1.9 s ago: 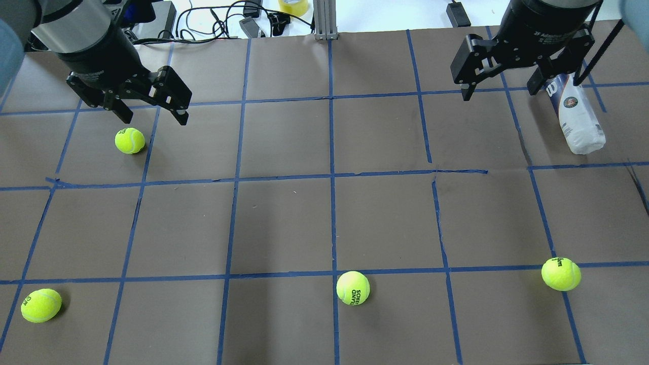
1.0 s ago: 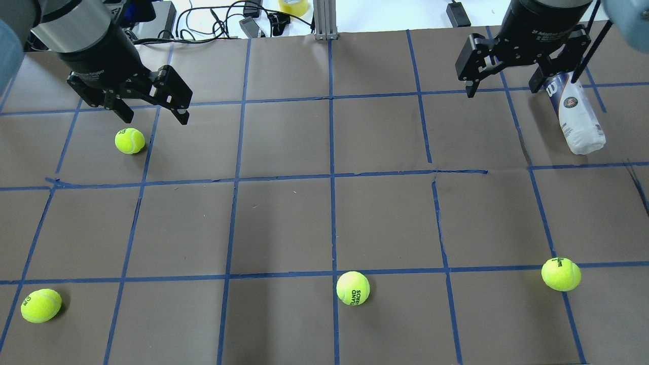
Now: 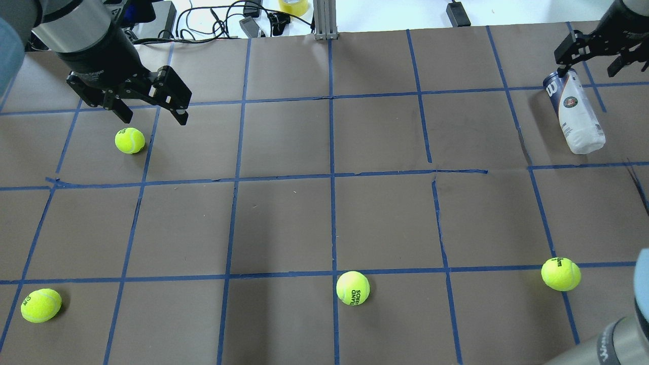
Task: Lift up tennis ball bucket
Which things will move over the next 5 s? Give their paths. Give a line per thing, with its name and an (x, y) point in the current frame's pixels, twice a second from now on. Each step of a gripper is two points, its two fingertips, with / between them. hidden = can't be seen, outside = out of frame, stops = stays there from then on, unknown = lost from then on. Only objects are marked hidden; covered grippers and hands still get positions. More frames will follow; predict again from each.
white and blue tennis ball can: (575, 113) (575, 113) (575, 113) (575, 113) (575, 113) (575, 113) (575, 113) (574, 113) (560, 101) (502, 91) (435, 82)
robot's left gripper: (132, 120)/(183, 121) (132, 120)/(183, 121) (132, 120)/(183, 122) (132, 120)/(182, 121) (131, 120)/(182, 121) (131, 119)/(182, 121) (127, 119)/(178, 121) (122, 122)/(174, 125) (117, 126)/(167, 127) (119, 127)/(168, 127) (109, 126)/(158, 125)
robot's right gripper: (562, 73)/(609, 73) (573, 86)/(613, 82) (566, 104)/(601, 98) (561, 110)/(594, 105) (558, 112)/(591, 107) (555, 115)/(588, 112) (553, 118)/(585, 115) (556, 120)/(580, 117) (547, 110)/(567, 107) (502, 97)/(518, 92) (426, 93)/(441, 84)

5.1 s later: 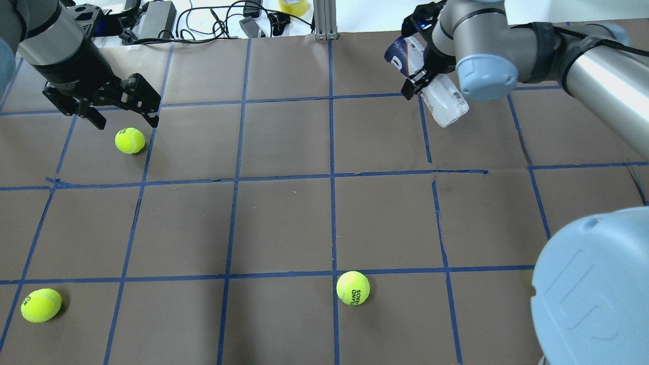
white and blue tennis ball can: (427, 81) (384, 104) (341, 127) (308, 146) (301, 155) (299, 156) stops
robot's left gripper: (107, 126)/(156, 124) (96, 126)/(144, 122) (92, 127)/(141, 122) (94, 127)/(142, 122) (92, 127)/(141, 122) (91, 127)/(140, 122) (94, 128)/(142, 123) (97, 133)/(144, 128) (98, 134)/(145, 128) (152, 136)/(188, 125) (199, 125)/(226, 110)
robot's right gripper: (418, 94)/(432, 85) (363, 111)/(373, 98) (328, 144)/(333, 128) (308, 165)/(311, 148) (300, 171)/(302, 153) (296, 173)/(299, 147) (290, 180)/(295, 146) (290, 171)/(294, 137) (325, 141)/(335, 103) (388, 103)/(411, 66) (441, 93)/(482, 67)

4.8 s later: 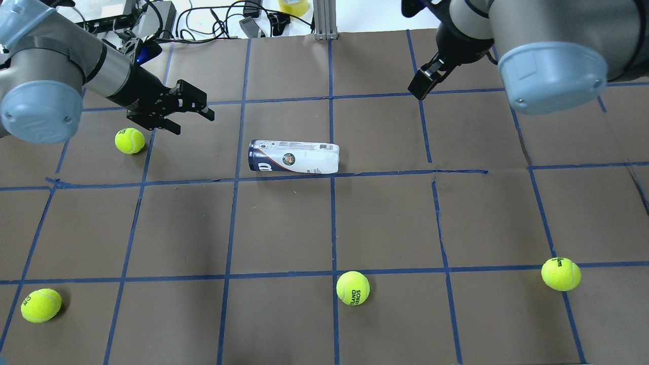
white and blue tennis ball can: (294, 157) (294, 157) (294, 157) (294, 157) (294, 157) (288, 151) (279, 142) (245, 119) (233, 107) (239, 103) (251, 103)
robot's left gripper: (182, 130)/(213, 117) (218, 124)/(241, 108) (242, 132)/(262, 116) (254, 147)/(273, 131) (257, 154)/(276, 138) (265, 151)/(275, 142) (257, 128)/(258, 127) (239, 95)/(239, 95) (237, 83)/(237, 83) (258, 82)/(258, 82) (273, 92)/(273, 92)
robot's right gripper: (420, 94)/(456, 64) (470, 90)/(520, 68) (492, 86)/(551, 78) (489, 87)/(552, 88) (475, 88)/(538, 94) (458, 89)/(518, 95) (457, 88)/(517, 94) (461, 88)/(521, 93) stops

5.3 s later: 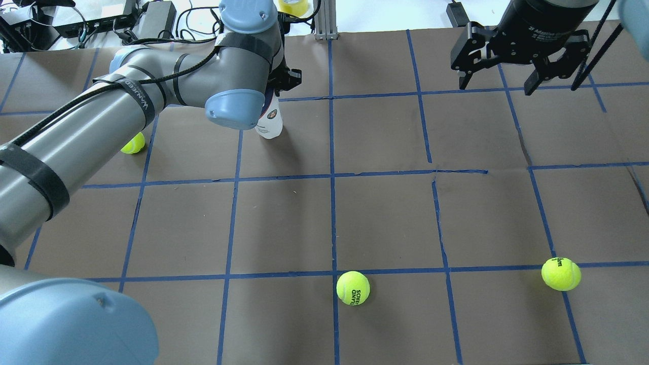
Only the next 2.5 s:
robot's left gripper: (266, 91)/(279, 91) (247, 81)/(287, 81) (236, 72)/(279, 72) (191, 65)/(237, 61) (152, 86)/(199, 82) (140, 106)/(190, 102)

